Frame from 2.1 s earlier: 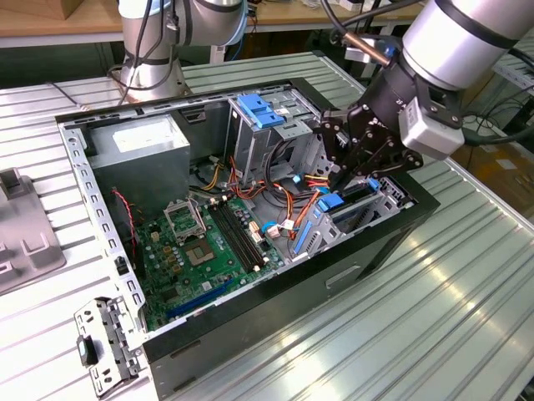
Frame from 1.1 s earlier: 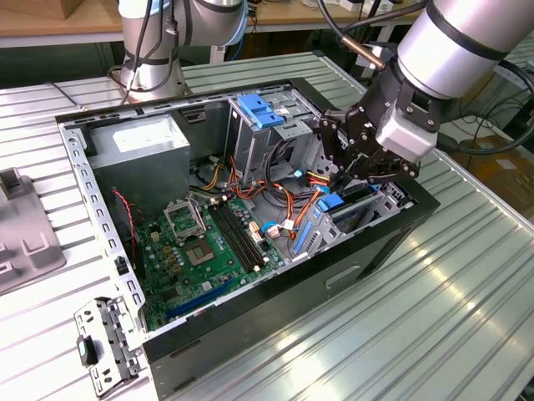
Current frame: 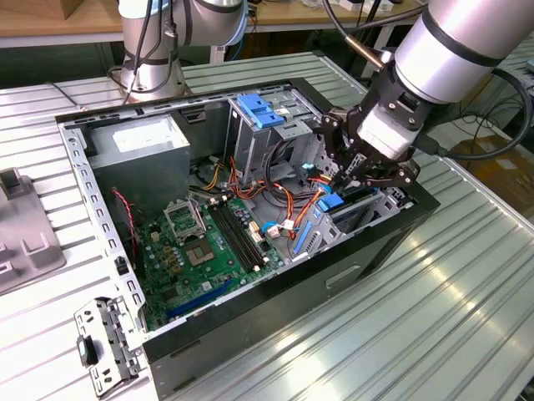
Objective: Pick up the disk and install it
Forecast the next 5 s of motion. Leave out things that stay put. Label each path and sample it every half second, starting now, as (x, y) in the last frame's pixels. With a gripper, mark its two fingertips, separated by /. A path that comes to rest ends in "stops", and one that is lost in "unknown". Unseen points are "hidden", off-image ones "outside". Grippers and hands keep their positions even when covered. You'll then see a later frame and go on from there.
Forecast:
multicoloured power cable: (315, 188) (317, 187) (318, 186) (320, 186) (321, 186) (322, 186) (323, 186) (323, 186) (325, 186) stops
blue SATA cable: (319, 180) (323, 179) (326, 178) (326, 176) (325, 174) stops
gripper: (342, 181)/(347, 184) (343, 181)/(348, 184) (345, 181)/(349, 184) (346, 181)/(350, 185) (348, 181)/(352, 185) (351, 182)/(353, 186) (352, 182)/(354, 186) (351, 182)/(353, 186) (353, 181)/(356, 185) (359, 178)/(362, 182) (362, 177)/(365, 181)

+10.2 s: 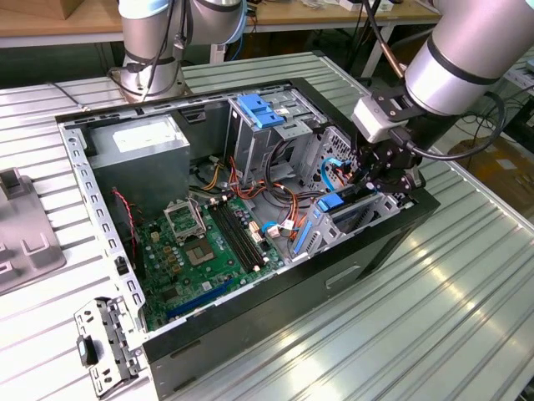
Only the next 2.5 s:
gripper: (364, 179)/(367, 183) (363, 176)/(369, 184) (365, 172)/(371, 180) (368, 178)/(368, 178) (367, 179)/(368, 179) (372, 172)/(372, 172)

